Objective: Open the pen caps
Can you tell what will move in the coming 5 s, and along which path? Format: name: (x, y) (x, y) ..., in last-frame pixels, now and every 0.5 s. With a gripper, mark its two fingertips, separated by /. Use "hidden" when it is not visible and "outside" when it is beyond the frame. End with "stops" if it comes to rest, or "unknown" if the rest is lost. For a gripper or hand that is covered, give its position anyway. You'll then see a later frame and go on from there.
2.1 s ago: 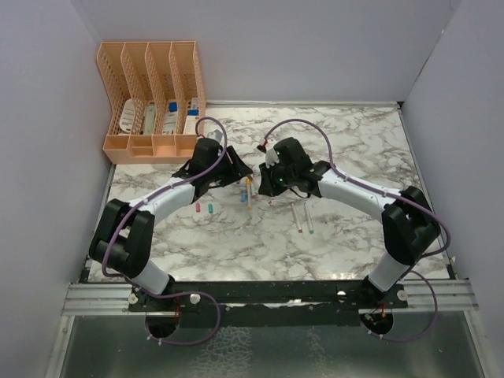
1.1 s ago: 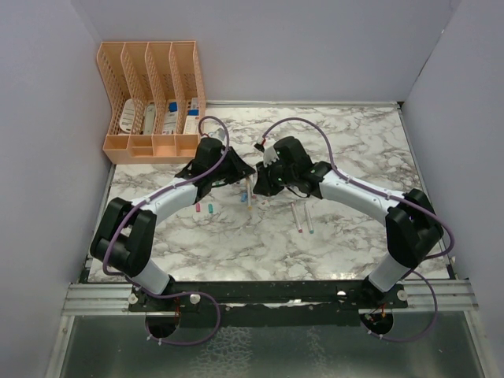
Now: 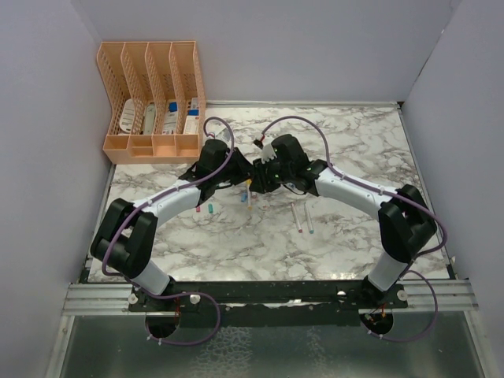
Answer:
white pen with orange tip: (259, 193) (262, 194) (272, 200) (275, 189) (277, 183) stops
robot's left gripper: (258, 172)/(260, 171) (254, 169)/(256, 167) (237, 151)/(238, 150) (225, 188)/(227, 187) (221, 198)/(224, 197) (217, 201)/(224, 199) (210, 187)/(229, 181) (209, 180)/(232, 172) (208, 181)/(231, 173) stops
robot's right gripper: (249, 189)/(252, 187) (249, 187)/(251, 186) (266, 201)/(268, 200) (267, 181)/(270, 180) (271, 177)/(273, 176) (271, 174)/(275, 173) (264, 172)/(277, 167) (251, 182)/(266, 174) (251, 183)/(261, 177) (251, 184)/(261, 179) (251, 189)/(259, 184)

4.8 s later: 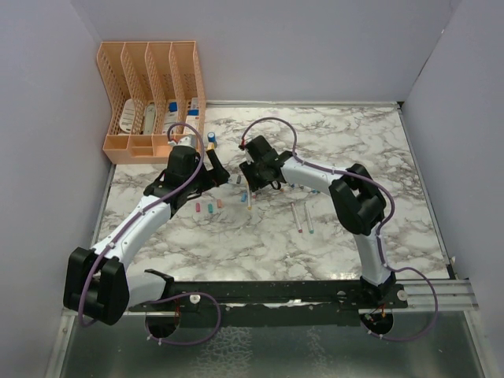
white pen with magenta tip: (253, 186) (254, 185) (256, 185) (258, 184) (258, 185) (258, 186) (258, 186) (259, 188) (259, 190) (266, 197) (272, 199)
robot's left gripper: (205, 183)/(228, 174) (205, 183)/(228, 174) (210, 182)/(232, 172) (225, 182)/(243, 171) (236, 174)/(251, 162) (243, 170)/(251, 163) (246, 168)/(250, 165) (250, 167)/(251, 166) (257, 171)/(259, 170) (253, 159)/(254, 158) (234, 167)/(235, 166)
robot's right gripper: (251, 188)/(260, 183) (253, 188)/(257, 185) (256, 186)/(258, 185) (256, 179)/(258, 178) (252, 187)/(253, 186) (250, 187)/(252, 186) (251, 187)/(252, 186) (246, 190)/(256, 183) (249, 187)/(251, 186) (252, 184)/(254, 183) (263, 192)/(265, 191)

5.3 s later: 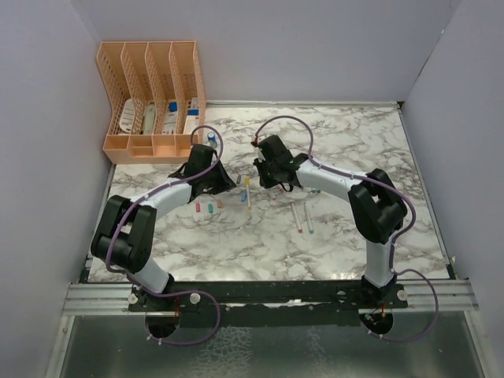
white pen with yellow tip: (249, 196) (249, 196) (249, 196) (249, 196) (249, 196) (249, 196) (249, 196) (249, 196) (251, 197) (257, 201) (263, 204)
yellow pen cap: (247, 181) (247, 181) (247, 181) (247, 181) hidden hidden hidden hidden hidden hidden (254, 191)
robot's left gripper: (232, 186)/(234, 185) (227, 197)/(230, 196) (222, 199)/(230, 197) (212, 186)/(235, 177) (211, 185)/(233, 176) (208, 186)/(229, 176) (207, 188)/(228, 177) (207, 188)/(229, 178) (208, 187)/(229, 177) (210, 186)/(231, 176) (216, 188)/(235, 176)
robot's right gripper: (262, 183)/(264, 182) (263, 185)/(264, 184) (260, 184)/(267, 181) (255, 181)/(268, 175) (247, 183)/(257, 178) (243, 184)/(251, 180) (243, 187)/(250, 183) (245, 190)/(251, 187) (247, 192)/(252, 189) (256, 200)/(260, 197) (259, 201)/(261, 201)

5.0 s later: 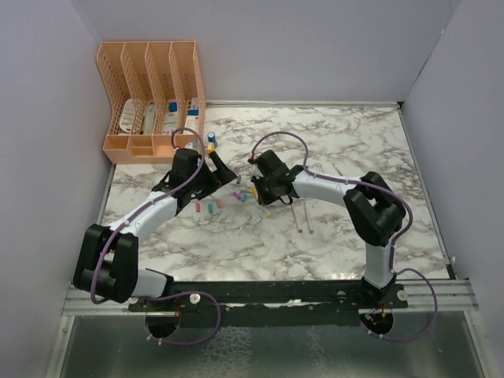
white pen with yellow tip: (263, 205) (258, 203) (252, 200) (249, 199) (249, 198) (251, 198) (256, 197) (264, 201) (270, 206) (272, 207) (274, 210)
yellow pen cap: (254, 191) (248, 189) (241, 187) (239, 185) hidden hidden hidden (250, 173) hidden hidden hidden
robot's left gripper: (217, 188)/(236, 176) (232, 187)/(247, 175) (239, 182)/(248, 174) (243, 179)/(247, 175) (245, 178)/(247, 177) (250, 177)/(251, 176) (253, 174)/(254, 173) (242, 144)/(243, 143) (232, 172)/(233, 170) (225, 188)/(227, 187) (228, 195)/(230, 194)
robot's right gripper: (260, 202)/(261, 201) (253, 194)/(255, 193) (246, 195)/(247, 194) (245, 195)/(246, 194) (242, 195)/(247, 192) (239, 196)/(249, 190) (244, 192)/(246, 191) (255, 203)/(257, 202) (261, 201)/(264, 200) (265, 202)/(267, 201) (267, 206)/(270, 205)

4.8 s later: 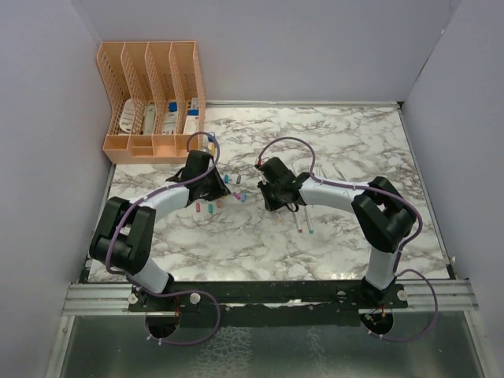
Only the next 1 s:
robot's left gripper: (228, 193)/(230, 192) (227, 198)/(232, 195) (215, 184)/(235, 175)

